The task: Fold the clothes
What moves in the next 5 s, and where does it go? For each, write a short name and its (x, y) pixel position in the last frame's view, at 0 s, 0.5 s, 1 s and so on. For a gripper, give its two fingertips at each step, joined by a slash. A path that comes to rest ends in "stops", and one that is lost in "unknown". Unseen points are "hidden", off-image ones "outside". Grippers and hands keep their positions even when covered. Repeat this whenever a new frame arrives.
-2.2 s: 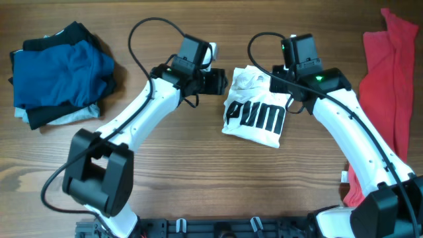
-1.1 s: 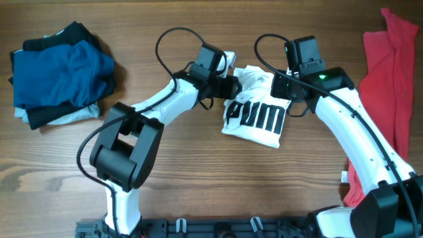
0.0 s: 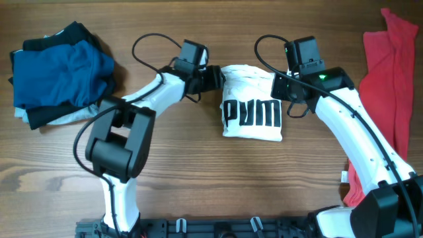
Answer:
white shirt with black lettering: (251, 103) (251, 103) (251, 103) (259, 107) (222, 91) (139, 64) (94, 62) (60, 68) (46, 70) stops
robot's left gripper: (205, 80)/(222, 77) (208, 74)/(229, 69) (217, 84)/(240, 80) (244, 93)/(250, 93) (209, 77)/(210, 77) (125, 53)/(125, 53) (50, 36)/(51, 36) (15, 61)/(25, 56) outside/(18, 55) outside outside/(16, 44)
robot's right gripper: (282, 88)/(284, 88) (282, 91)/(284, 92) (282, 92)/(284, 92) (283, 93)/(284, 94) (283, 95)/(284, 95) (284, 99)/(285, 99) (284, 99)/(285, 99) (284, 99)/(285, 99) (284, 99)/(285, 99) (283, 98)/(286, 99) (280, 100)/(286, 101)

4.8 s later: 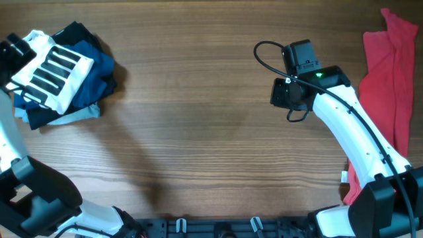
robot's left gripper: outside/(22, 45) outside/(25, 63) outside/(10, 45) (54, 47)/(90, 34) (121, 65)/(156, 62) (113, 87)/(148, 84) (95, 143)/(136, 137) (97, 148)/(137, 142) (99, 150)/(139, 145) (98, 147)/(138, 141) (93, 162)/(132, 154)
robot's right gripper: (280, 98)/(286, 100) (280, 100)/(285, 101) (279, 100)/(287, 101) (264, 84)/(294, 90) (261, 69)/(294, 69) (292, 71)/(333, 74) (311, 130)/(348, 138) (316, 130)/(349, 144) (321, 131)/(355, 147) (323, 134)/(358, 150) (329, 140)/(361, 157)

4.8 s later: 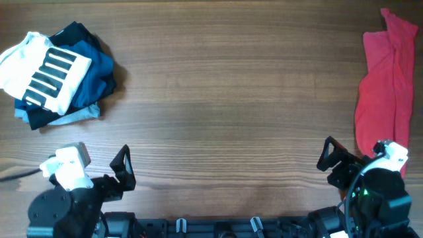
robot's left gripper: (90, 158)/(131, 151) (93, 162)/(133, 154) (96, 171)/(135, 163) (96, 172)/(135, 163) (96, 172)/(135, 163) (96, 172)/(135, 163) (96, 172)/(135, 163) (96, 172)/(135, 163) (96, 172)/(135, 163) (96, 172)/(135, 163) (94, 174)/(133, 166)
robot's right gripper: (329, 139)/(362, 156) (330, 139)/(363, 156) (330, 140)/(363, 157) (312, 139)/(349, 143) (296, 133)/(333, 129) (288, 126)/(326, 118) stops

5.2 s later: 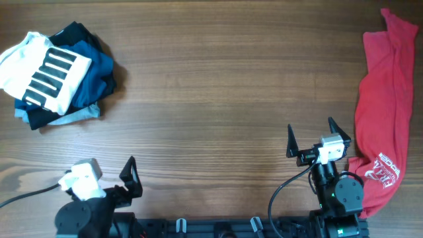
robot's left gripper: (97, 170)/(135, 162) (111, 162)/(143, 154) (111, 160)/(143, 152) (108, 158)/(141, 150) (105, 148)/(139, 142) (103, 135)/(139, 130) (112, 132)/(147, 132) stops

